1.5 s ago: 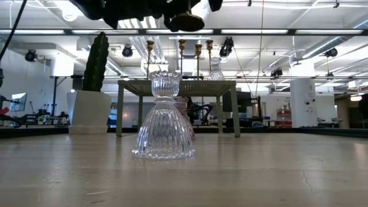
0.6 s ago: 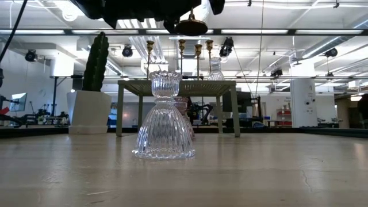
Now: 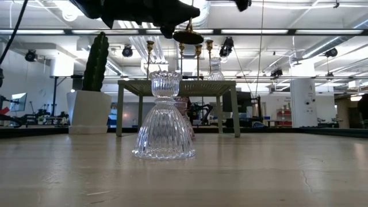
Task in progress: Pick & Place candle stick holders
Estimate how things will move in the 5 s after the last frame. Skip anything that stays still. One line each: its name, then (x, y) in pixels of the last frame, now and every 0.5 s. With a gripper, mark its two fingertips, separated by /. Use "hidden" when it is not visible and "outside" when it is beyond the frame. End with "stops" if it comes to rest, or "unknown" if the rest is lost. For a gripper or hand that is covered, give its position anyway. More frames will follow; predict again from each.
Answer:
brass candlestick: (191, 13) (177, 30) (163, 47) (162, 57) (164, 64) (165, 66) stops
robot's left gripper: (197, 13)/(197, 12) (173, 30)/(174, 30) (158, 54)/(159, 54) (163, 63)/(164, 63) (165, 73)/(166, 73) (165, 75)/(166, 75) (164, 76)/(165, 76) (163, 78)/(166, 78) (162, 78)/(169, 78) (160, 70)/(171, 70) (151, 50)/(162, 52)
robot's right gripper: outside (261, 26)/(265, 30) (283, 47)/(287, 50) (285, 47)/(289, 51) stops

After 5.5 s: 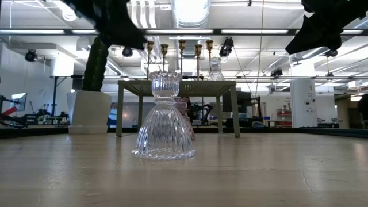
pink glass candle holder: (181, 119) (181, 119) (181, 119) (181, 119) (181, 119) (181, 119) (181, 119) (182, 119) (181, 112) (177, 79) (181, 52)
robot's left gripper: (143, 48)/(145, 42) (130, 86)/(128, 84) (135, 99)/(136, 98) (153, 115)/(155, 116) (165, 113)/(167, 114) (176, 117)/(178, 117) (187, 116)/(190, 115) (187, 115)/(189, 115) (189, 111)/(190, 109) (183, 73)/(185, 69) (183, 50)/(188, 47)

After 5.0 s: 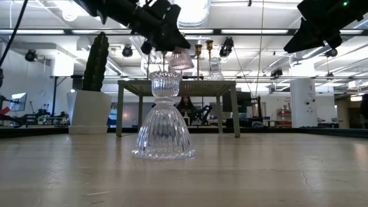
pink glass candle holder: (181, 52) (174, 57) (175, 62) (177, 67) (179, 69) stops
robot's left gripper: (183, 50)/(188, 47) (175, 55)/(180, 53) (172, 55)/(178, 53) (183, 70)/(188, 69) (180, 72)/(186, 71) (179, 74)/(186, 72) (177, 73)/(188, 71) (166, 67)/(177, 63) (144, 74)/(143, 68) (128, 65)/(116, 50) (114, 89)/(82, 81)

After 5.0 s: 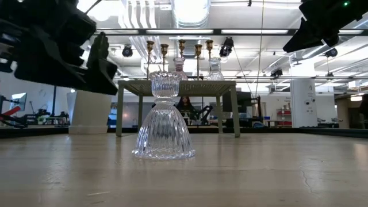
clear glass candle holder: (164, 116) (164, 116) (164, 116) (164, 116) (164, 116) (167, 71) (146, 31) (145, 48) (146, 62) (143, 68) (143, 70)
robot's left gripper: (114, 89)/(82, 81) (147, 96)/(117, 88) (176, 98)/(152, 90) (193, 102)/(170, 91) (190, 102)/(181, 98) (188, 59)/(183, 51) (152, 28)/(156, 25) (150, 46)/(155, 45) (150, 60)/(156, 60) (146, 70)/(151, 70) (145, 73)/(151, 73)

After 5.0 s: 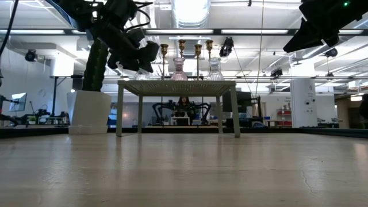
clear glass candle holder: (143, 70) (143, 70) (143, 70) (144, 69) (148, 69) stops
robot's left gripper: (145, 73)/(151, 73) (146, 74)/(151, 74) (144, 76)/(152, 75) (142, 71)/(153, 70) (144, 48)/(151, 40) (122, 39)/(127, 29) (144, 40)/(143, 25) (159, 57)/(160, 52) (162, 63)/(162, 63) (160, 66)/(160, 66) (156, 69)/(156, 69)

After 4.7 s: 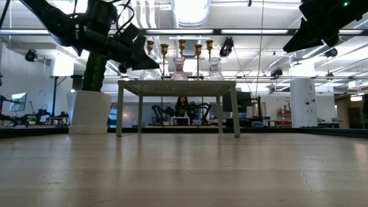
robot's left gripper: (158, 67)/(158, 67) (155, 70)/(155, 70) (154, 71)/(154, 71) (149, 24)/(149, 23) outside (76, 1)/outside (81, 43)/(80, 43) (83, 46)/(82, 46) stops
robot's right gripper: (284, 50)/(286, 51) (284, 50)/(286, 51) (284, 50)/(286, 51) (284, 50)/(286, 51) (284, 50)/(286, 51) (284, 50)/(286, 51) (284, 50)/(286, 51) (284, 50)/(286, 51) (284, 50)/(286, 51) (267, 18)/(267, 21) (280, 36)/(279, 38)

